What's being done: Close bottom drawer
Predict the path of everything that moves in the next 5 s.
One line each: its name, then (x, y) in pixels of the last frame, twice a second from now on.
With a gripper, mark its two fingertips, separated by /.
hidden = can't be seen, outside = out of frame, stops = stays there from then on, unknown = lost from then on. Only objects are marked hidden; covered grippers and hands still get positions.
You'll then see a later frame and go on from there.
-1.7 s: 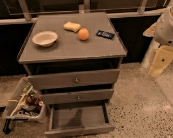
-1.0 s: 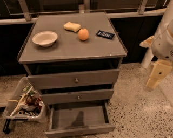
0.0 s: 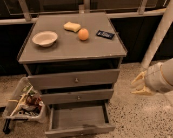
robot gripper with yellow fingers: (131, 84)/(131, 92) (130, 84)/(131, 91) (122, 89)/(123, 94) (112, 96)/(112, 100) (107, 99)/(107, 102) (106, 101)/(106, 103) (104, 106)/(103, 108) (102, 111)/(101, 113) (102, 113)/(102, 116) (103, 116)/(103, 118) (102, 118)/(102, 120)

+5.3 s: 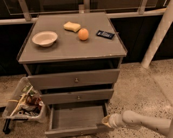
gray bottom drawer: (80, 119) (80, 119) (80, 119) (80, 119) (80, 119) (80, 119) (80, 119) (80, 119) (80, 119) (80, 118) (79, 113)
robot gripper with yellow fingers: (102, 120)/(102, 122) (102, 125)/(102, 127) (102, 130)/(102, 132) (101, 132)/(101, 134) (99, 133)/(98, 134) (96, 132)/(95, 133) (96, 132)/(96, 134) (97, 132)/(97, 134) (98, 133)/(98, 134) (98, 127)/(99, 137) (98, 120)/(97, 137)

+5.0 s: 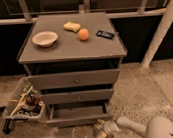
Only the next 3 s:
gray bottom drawer: (79, 113) (79, 112) (79, 111) (79, 110) stops
robot gripper with yellow fingers: (98, 120)/(97, 137) (96, 120)/(96, 129) (95, 119)/(95, 121) (95, 117)/(95, 119) (95, 115)/(95, 117) (95, 113)/(94, 116) (95, 112)/(93, 120)

